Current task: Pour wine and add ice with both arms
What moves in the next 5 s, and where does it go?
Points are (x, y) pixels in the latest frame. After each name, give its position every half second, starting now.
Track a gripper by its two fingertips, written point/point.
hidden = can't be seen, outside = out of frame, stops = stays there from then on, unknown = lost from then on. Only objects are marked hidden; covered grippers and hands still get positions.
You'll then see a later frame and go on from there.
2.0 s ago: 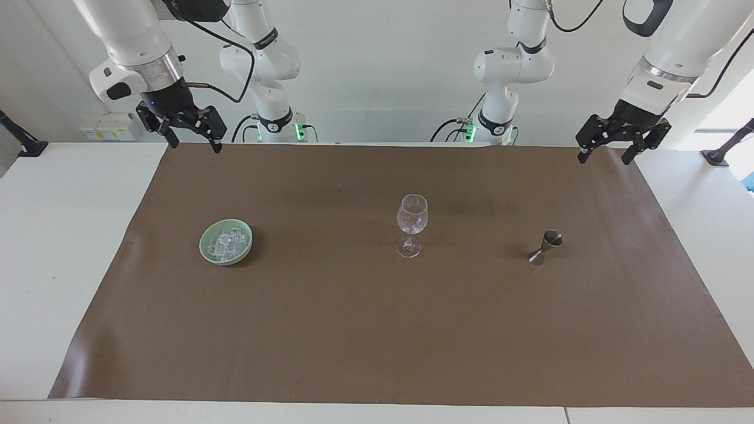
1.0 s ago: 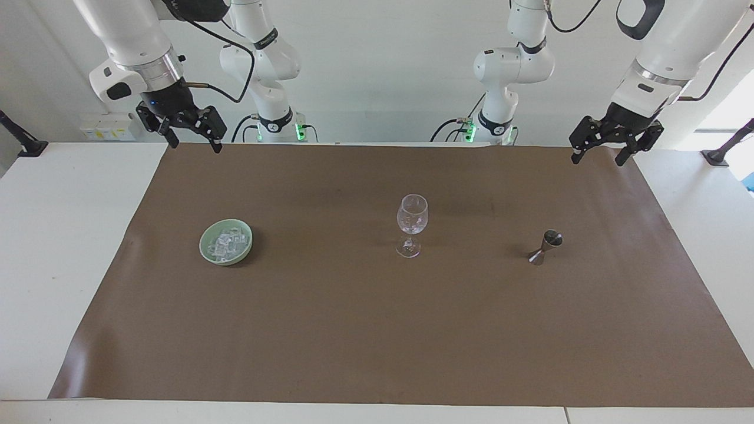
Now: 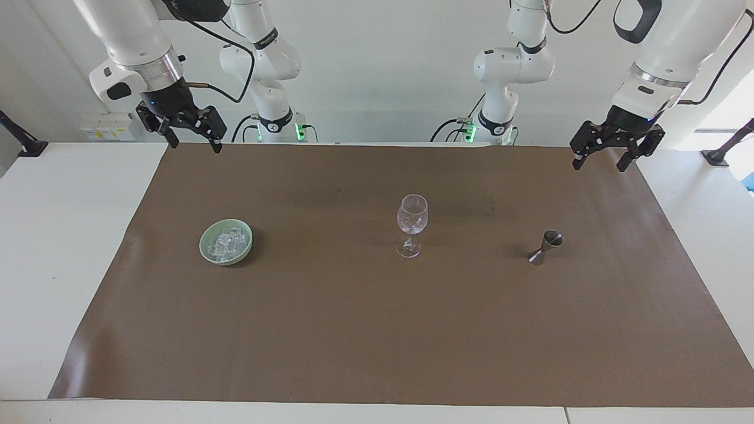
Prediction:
robot's left gripper: (579, 167)/(620, 168) (573, 166)/(614, 167) (569, 165)/(608, 167) (571, 172)/(608, 173) (583, 198)/(612, 191) (597, 218)/(611, 203) (605, 237)/(603, 213) (616, 253)/(606, 224) (619, 257)/(603, 228) (604, 264)/(585, 236) (583, 263)/(566, 235)

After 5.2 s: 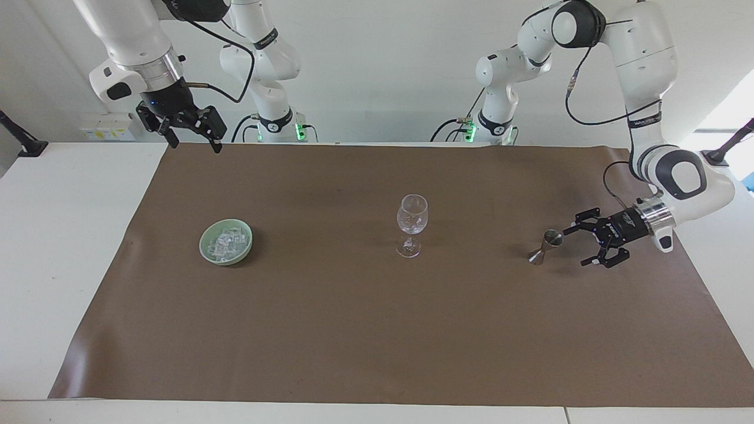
steel jigger: (545, 246) (545, 246) (545, 246) (545, 246) (545, 246) (544, 245) (542, 242) (541, 240) (545, 237) (549, 232) (537, 221)
robot's left gripper: (569, 263)/(555, 236) (558, 263)/(544, 237) (554, 263)/(539, 237) (550, 262)/(534, 236) (546, 257)/(532, 235) (543, 255)/(531, 237) (538, 249)/(534, 243) (540, 250)/(536, 243) (547, 249)/(543, 243) (547, 240)/(543, 233) (530, 227)/(526, 220)

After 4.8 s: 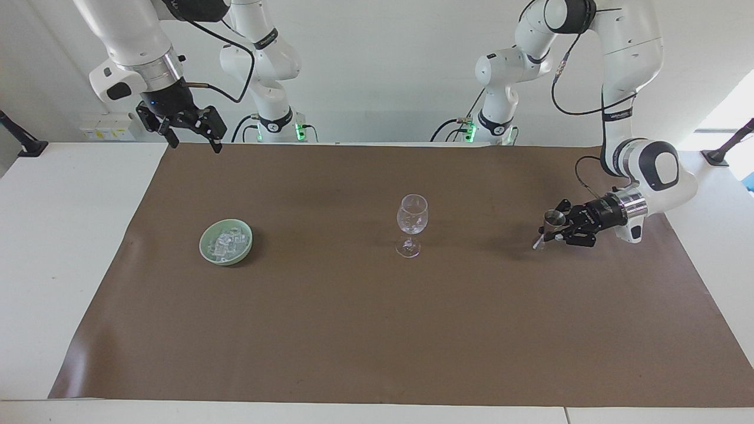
steel jigger: (548, 228) (515, 211) (490, 206) (470, 205) (462, 207) (451, 212) (447, 213) (444, 211) stops
robot's left gripper: (537, 232)/(533, 225) (513, 219)/(510, 212) (492, 213)/(489, 206) (469, 215)/(466, 208) (455, 219)/(453, 213) (449, 226)/(447, 220) (448, 223)/(447, 217) (443, 218)/(443, 212) (444, 214)/(445, 209) stops

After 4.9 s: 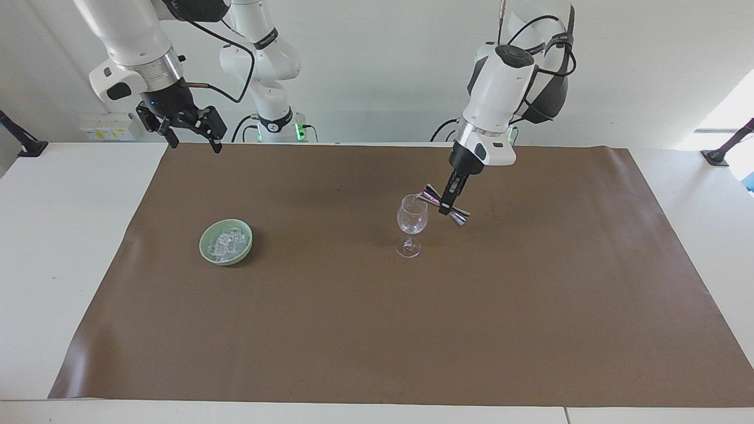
steel jigger: (443, 205) (444, 205) (442, 206) (441, 207) (448, 208) (474, 207) (481, 206) (512, 200) (564, 218) (572, 223) (567, 225)
robot's left gripper: (446, 213)/(449, 209) (445, 212)/(449, 208) (444, 213)/(449, 210) (442, 213)/(446, 210) (449, 216)/(452, 213) (484, 214)/(485, 210) (512, 210)/(510, 205) (538, 214)/(533, 209) (563, 228)/(555, 222) (573, 233)/(566, 227) (566, 235)/(559, 229)

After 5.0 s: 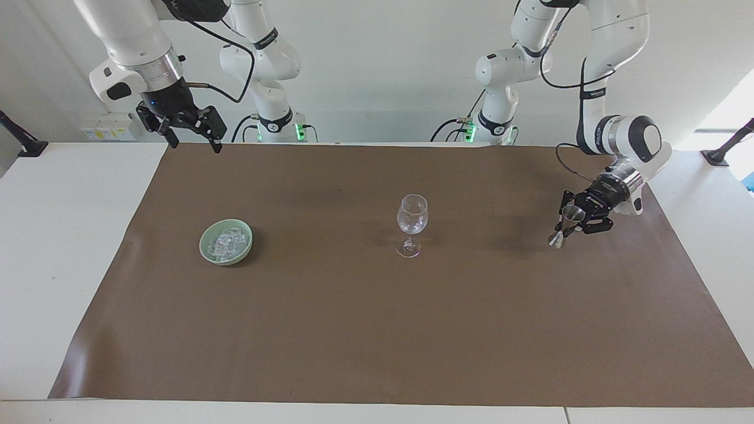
steel jigger: (567, 225) (563, 225) (560, 228) (551, 233) (546, 238) stops
robot's left gripper: (566, 235)/(559, 229) (564, 236)/(557, 231) (558, 240)/(552, 235) (551, 246)/(545, 241) (547, 249)/(541, 244) (558, 254)/(538, 238) (568, 254)/(540, 234) (579, 252)/(554, 232) (597, 253)/(576, 233) (615, 254)/(607, 235) (620, 250)/(621, 234)

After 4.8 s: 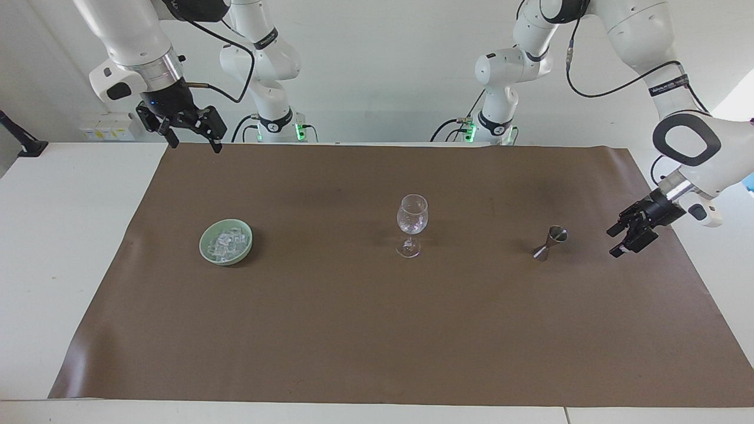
robot's left gripper: (618, 252)/(618, 234) (626, 238)/(634, 224) (612, 207)/(636, 198) (610, 164)/(648, 161) (603, 138)/(642, 137) (590, 134)/(628, 133) stops
robot's right gripper: (177, 145)/(217, 150) (177, 145)/(217, 150) (177, 145)/(217, 150) (177, 145)/(217, 150) (177, 145)/(217, 150) (177, 145)/(217, 150) (177, 161)/(219, 161) (193, 194)/(231, 194) (197, 220)/(231, 223) (203, 232)/(234, 237) (212, 237)/(231, 239)

